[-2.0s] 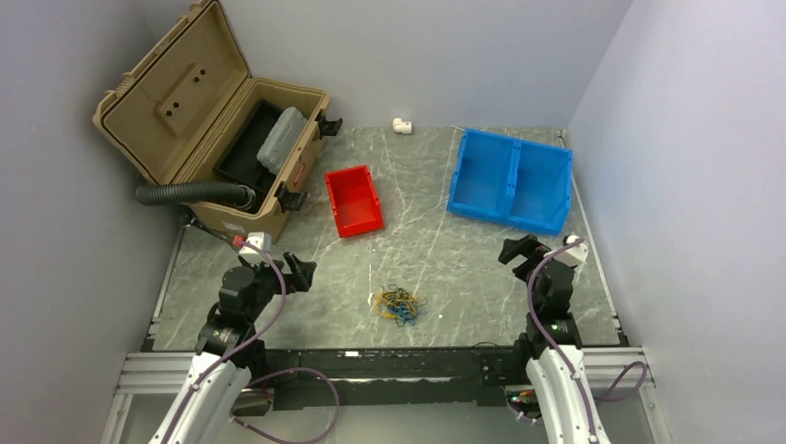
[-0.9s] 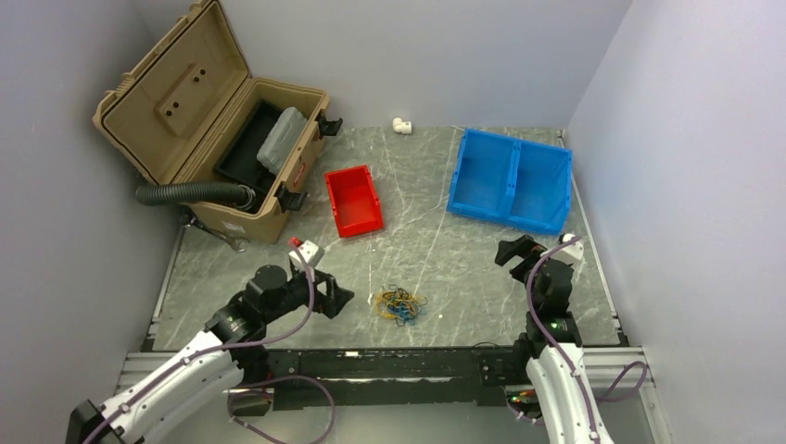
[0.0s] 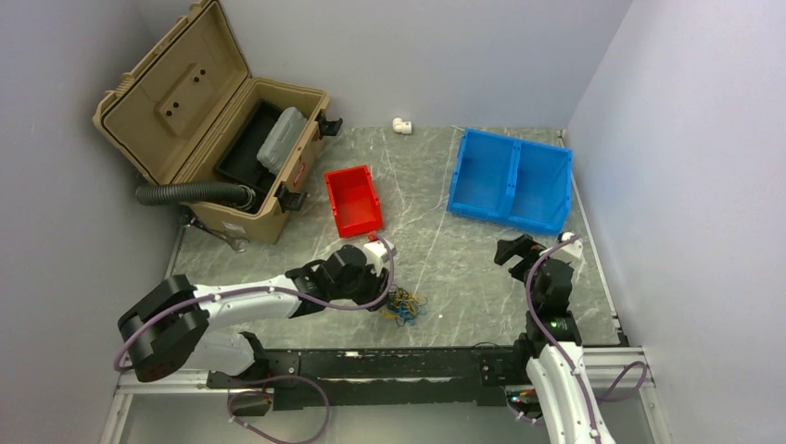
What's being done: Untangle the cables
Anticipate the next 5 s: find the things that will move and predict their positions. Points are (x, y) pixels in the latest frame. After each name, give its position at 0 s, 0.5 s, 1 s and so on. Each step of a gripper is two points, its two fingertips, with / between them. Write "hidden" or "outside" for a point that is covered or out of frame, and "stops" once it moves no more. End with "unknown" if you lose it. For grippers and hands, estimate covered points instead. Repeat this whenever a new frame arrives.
tangled yellow, blue and black cables: (399, 305) (399, 305) (399, 305) (398, 305) (395, 305) (400, 294) (407, 273) (410, 272) (419, 267) (480, 261) (420, 277)
robot's left gripper: (384, 294)/(390, 299) (389, 286)/(389, 286) (383, 270)/(391, 280) (371, 275)/(394, 290) (350, 287)/(375, 287) (343, 273)/(368, 273) (350, 265)/(374, 270) (377, 267)/(399, 273) (402, 273)/(402, 273) (378, 278)/(378, 278) (373, 275)/(383, 278)
robot's right gripper: (501, 241)/(528, 256) (476, 243)/(503, 250) (430, 276)/(450, 270) (412, 297)/(421, 292) (406, 296)/(407, 295) (406, 270)/(407, 270) (408, 249)/(409, 249) (414, 251)/(414, 251) (426, 245)/(427, 245) (487, 226)/(488, 227) (450, 220)/(450, 220)

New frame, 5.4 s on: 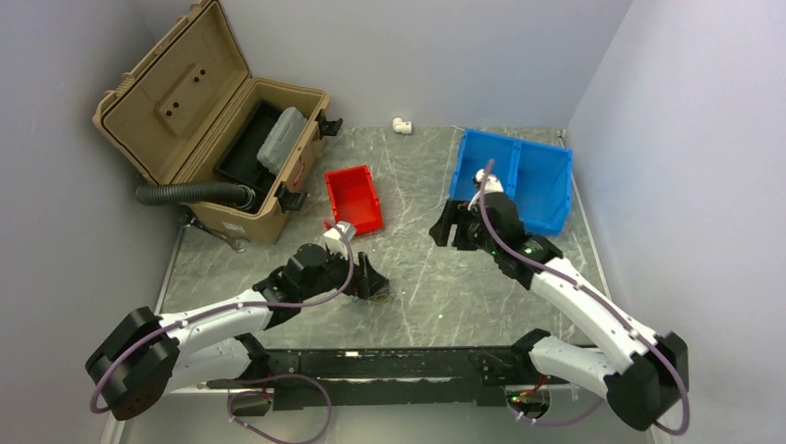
tangled yellow, blue and black cables: (373, 288) (363, 296) (361, 295) (360, 293) (375, 272) (388, 270) (392, 273) (397, 277) (396, 284) stops
robot's left gripper: (365, 271)/(388, 281) (354, 276)/(377, 282) (327, 277)/(353, 278) (325, 285)/(350, 283) (329, 283)/(352, 282) (351, 278)/(371, 280) (371, 277)/(388, 278) (385, 276)/(385, 276) (382, 282)/(382, 282) stops
robot's right gripper: (431, 231)/(456, 233) (412, 272)/(432, 268) (375, 297)/(393, 288) (368, 299)/(372, 297) (382, 274)/(382, 274) (398, 283)/(399, 283) (399, 284)/(399, 284) (406, 286)/(408, 286) (418, 279)/(431, 278) (402, 293)/(414, 290) (411, 285)/(412, 285)

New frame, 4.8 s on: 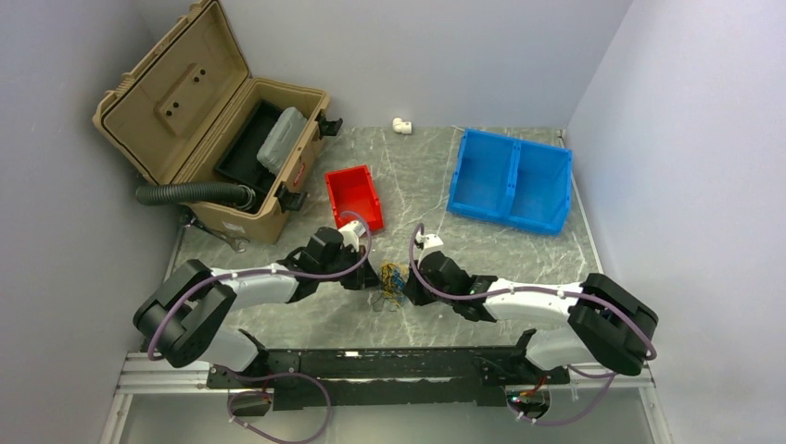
tangled yellow, blue and black cables: (392, 283) (391, 279) (384, 278) (382, 281) (381, 281) (383, 280) (403, 276) (431, 271) (423, 270) (410, 272) (407, 275)
robot's left gripper: (382, 283)/(382, 283) (367, 271)/(367, 271) (356, 270)/(356, 270) (362, 277)/(362, 277) (363, 279)/(363, 279) (363, 279)/(363, 279) (348, 272)/(348, 272) (340, 272)/(340, 272) (345, 266)/(355, 269) (360, 252)/(377, 261) (380, 250)/(399, 263)
robot's right gripper: (404, 289)/(405, 289) (440, 271)/(441, 271) (466, 263)/(467, 263) (421, 275)/(439, 272) (395, 281)/(413, 275) (385, 283)/(396, 279) (419, 271)/(420, 271) (456, 266)/(456, 266) (438, 266)/(439, 266) (420, 271)/(421, 271) (416, 271)/(417, 271)

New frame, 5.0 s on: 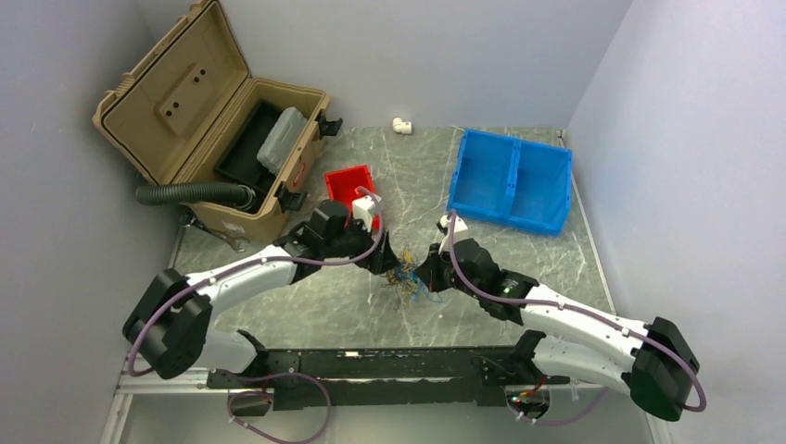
tangled yellow, blue and black cables: (407, 275) (408, 277) (419, 275) (427, 272) (414, 273) (401, 278) (399, 286) stops
robot's left gripper: (381, 251)/(400, 264) (402, 265)/(402, 265) (395, 267)/(395, 267) (375, 261)/(375, 261) (360, 261)/(362, 261) (356, 248)/(381, 265) (377, 255)/(397, 271) (398, 276)/(398, 276) (395, 279)/(395, 279) (396, 280)/(396, 280) (388, 279)/(388, 279)
robot's right gripper: (416, 271)/(417, 271) (413, 273)/(414, 273) (438, 270)/(439, 270) (451, 270)/(452, 270) (424, 265)/(425, 265) (408, 272)/(409, 272) (406, 273)/(406, 273) (405, 273)/(406, 273) (403, 272)/(426, 267) (408, 283)/(429, 278) (422, 284)/(442, 282)

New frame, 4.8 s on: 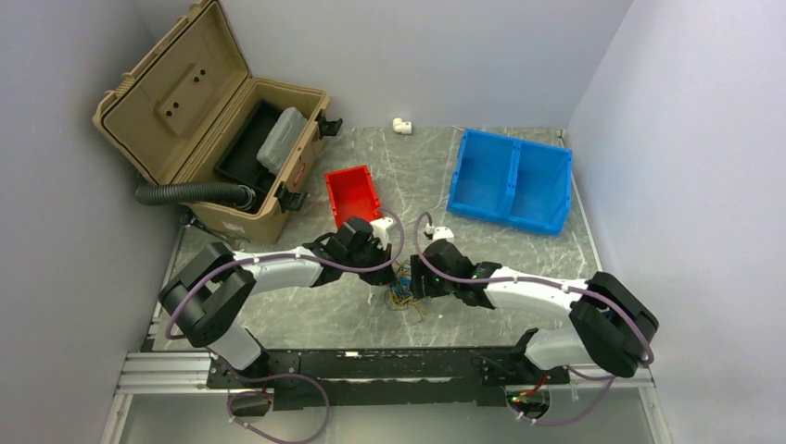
tangled yellow, blue and black cables: (405, 291) (396, 281) (390, 280) (386, 284) (382, 287) (384, 280) (387, 266) (391, 267) (395, 277) (392, 281) (392, 283)
robot's left gripper: (395, 280)/(395, 280) (373, 269)/(373, 269) (352, 274)/(352, 274) (367, 278)/(367, 278) (371, 281)/(371, 281) (369, 279)/(369, 279) (354, 265)/(354, 265) (360, 269)/(360, 269) (368, 278)/(368, 278) (374, 283)/(374, 283) (378, 282)/(378, 282)
robot's right gripper: (412, 287)/(433, 283) (440, 279)/(456, 279) (469, 261)/(480, 264) (423, 269)/(443, 267) (387, 290)/(403, 284) (404, 287)/(405, 286) (443, 265)/(444, 266) (467, 261)/(468, 262) (434, 267)/(453, 266) (403, 285)/(425, 275) (391, 291)/(411, 279)

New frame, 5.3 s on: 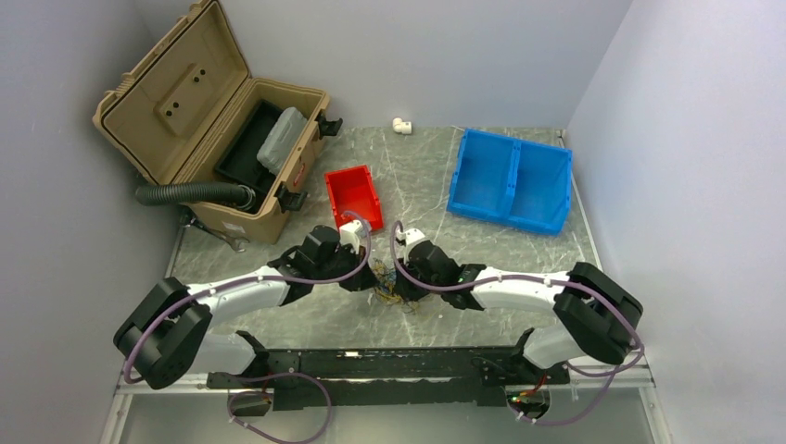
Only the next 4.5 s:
tangled yellow, blue and black cables: (392, 285) (418, 273) (442, 262) (436, 267) (432, 272) (432, 272) (412, 279) stops
robot's left gripper: (379, 282)/(379, 282) (366, 271)/(366, 271) (334, 263)/(334, 263) (336, 268)/(351, 270) (375, 258)/(393, 268) (420, 252)/(437, 261) (413, 260)/(430, 267) (405, 259)/(420, 265) (415, 266)/(429, 271) (418, 272)/(418, 272)
robot's right gripper: (395, 288)/(400, 286) (437, 266)/(438, 266) (490, 250)/(491, 250) (460, 250)/(481, 253) (467, 260)/(487, 265) (470, 263)/(490, 271) (433, 274)/(452, 278) (428, 263)/(446, 265) (435, 267)/(451, 270) (438, 270)/(438, 270)

